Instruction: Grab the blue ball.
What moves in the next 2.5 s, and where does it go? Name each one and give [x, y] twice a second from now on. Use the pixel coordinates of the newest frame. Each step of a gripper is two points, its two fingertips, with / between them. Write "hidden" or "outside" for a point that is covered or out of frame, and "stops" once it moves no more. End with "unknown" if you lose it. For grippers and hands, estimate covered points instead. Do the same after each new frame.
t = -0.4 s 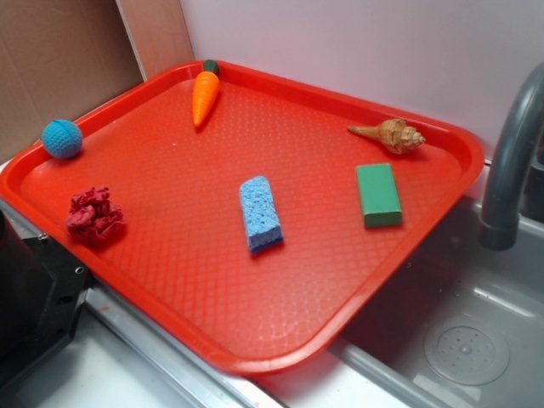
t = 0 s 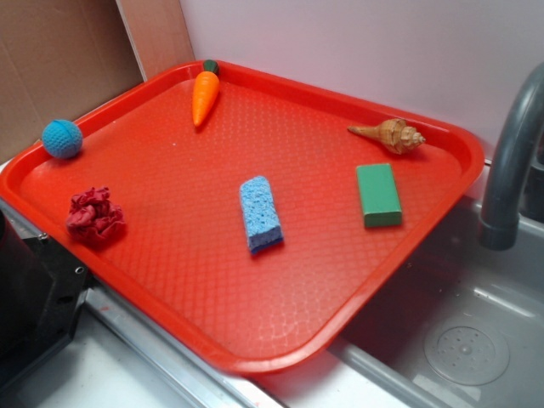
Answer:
robot's right gripper: outside [35, 60]/[78, 48] [8, 92]/[76, 85] [17, 121]/[78, 105] [38, 149]/[95, 136] [46, 149]/[90, 142]

